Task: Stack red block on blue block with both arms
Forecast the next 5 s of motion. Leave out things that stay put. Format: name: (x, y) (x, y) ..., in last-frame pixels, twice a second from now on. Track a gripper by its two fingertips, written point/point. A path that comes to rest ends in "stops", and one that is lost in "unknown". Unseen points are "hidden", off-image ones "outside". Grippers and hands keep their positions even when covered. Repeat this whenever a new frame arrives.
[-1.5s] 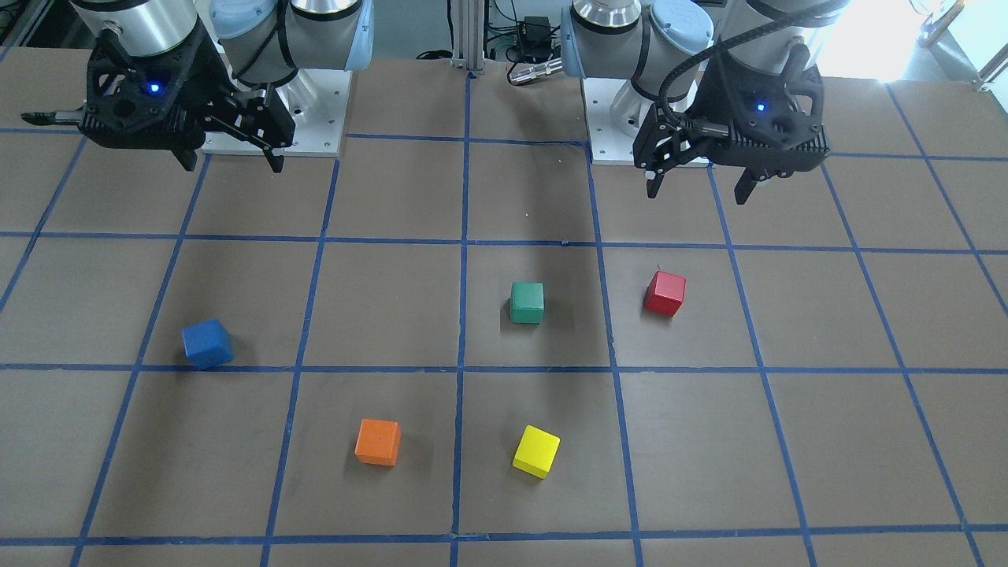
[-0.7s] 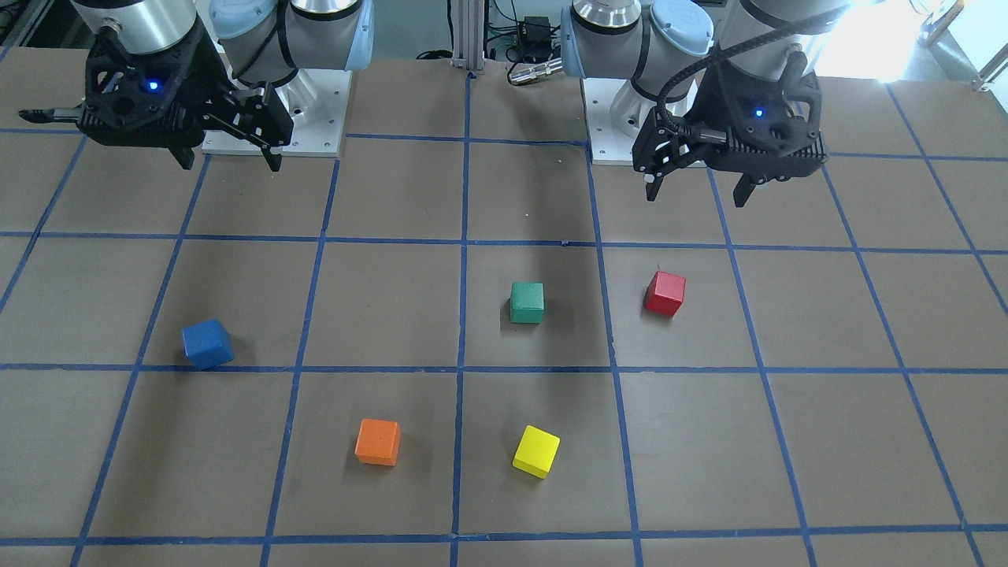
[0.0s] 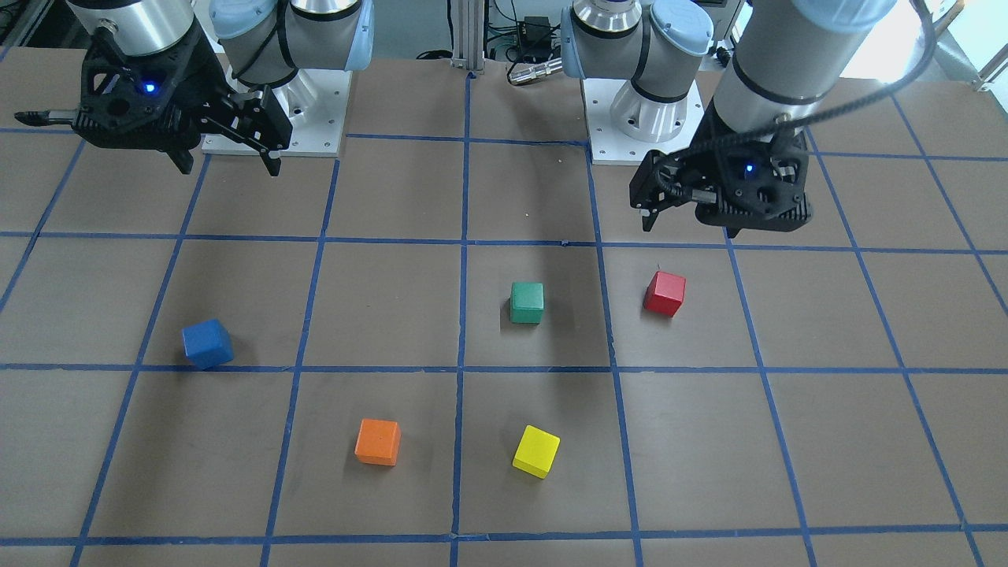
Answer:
red block: (665, 293) (665, 293) (665, 293) (665, 293) (665, 293) (632, 303) (575, 321) (520, 338) (484, 358) (471, 365) (469, 367)
robot's left gripper: (730, 252)/(660, 246) (730, 269)/(672, 257) (698, 286)/(646, 273) (688, 288)/(638, 276) (688, 287)/(645, 277) (687, 299)/(656, 293) (635, 314)/(601, 309) (543, 329)/(508, 326) (502, 351)/(469, 350) (493, 362)/(459, 360) (543, 342)/(483, 336)
robot's right gripper: (274, 170)/(193, 168) (278, 167)/(197, 165) (281, 170)/(201, 167) (281, 177)/(202, 175) (283, 188)/(205, 187) (284, 184)/(206, 182) (285, 176)/(206, 174) (279, 176)/(200, 174) (277, 183)/(198, 181) (275, 205)/(195, 203) (277, 210)/(198, 208)

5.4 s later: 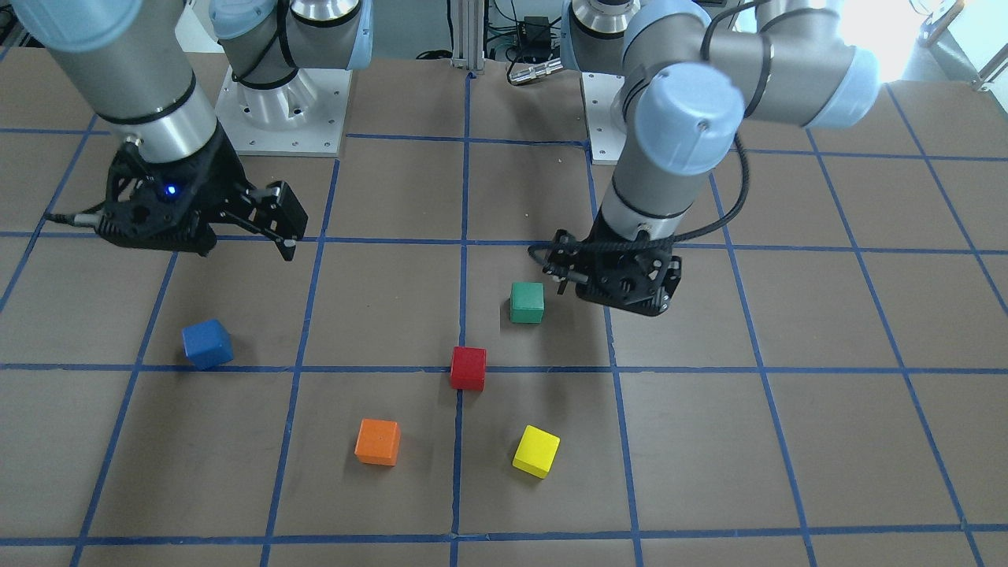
red block: (468, 369) (468, 369) (468, 369) (468, 369) (468, 369) (456, 363) (443, 357) (421, 349) (308, 320) (210, 297) (202, 311)
robot's left gripper: (635, 299)/(570, 285) (700, 214)/(628, 199) (715, 202)/(639, 194) (709, 190)/(635, 182) (718, 187)/(642, 179) stops
robot's right gripper: (291, 253)/(213, 249) (386, 335)/(316, 329) (459, 359)/(396, 353) (487, 359)/(428, 355) (501, 357)/(444, 354) (498, 360)/(443, 357) (487, 363)/(454, 361) (440, 344)/(403, 340) (311, 307)/(271, 305) (227, 285)/(187, 292) (209, 299)/(170, 307)

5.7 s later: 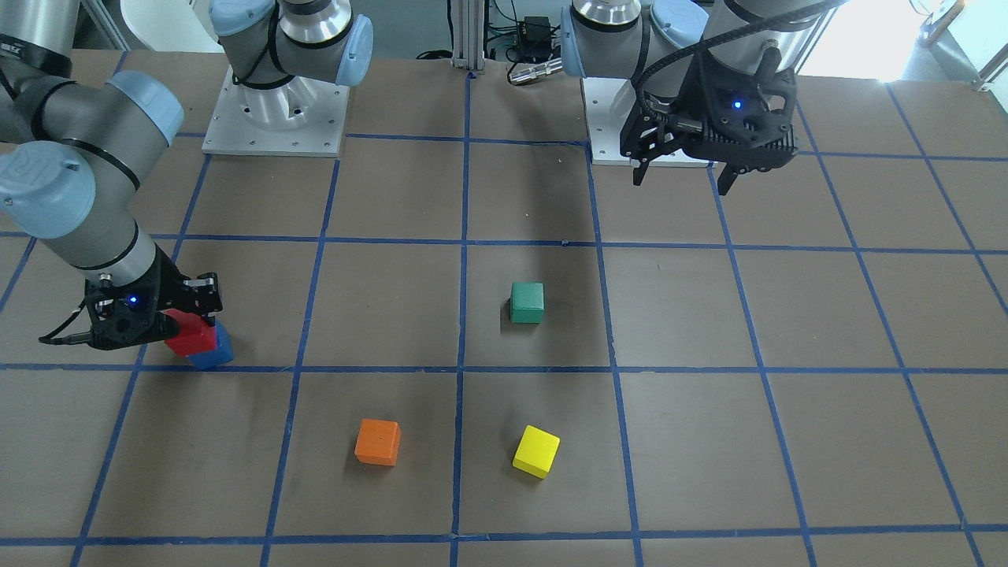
robot's right gripper: (211, 322)/(172, 329) (214, 324)/(177, 331) (214, 324)/(177, 331) (221, 320)/(167, 331) (212, 300)/(145, 311) (196, 215)/(123, 213) (252, 179)/(180, 171) (284, 174)/(211, 166) stops

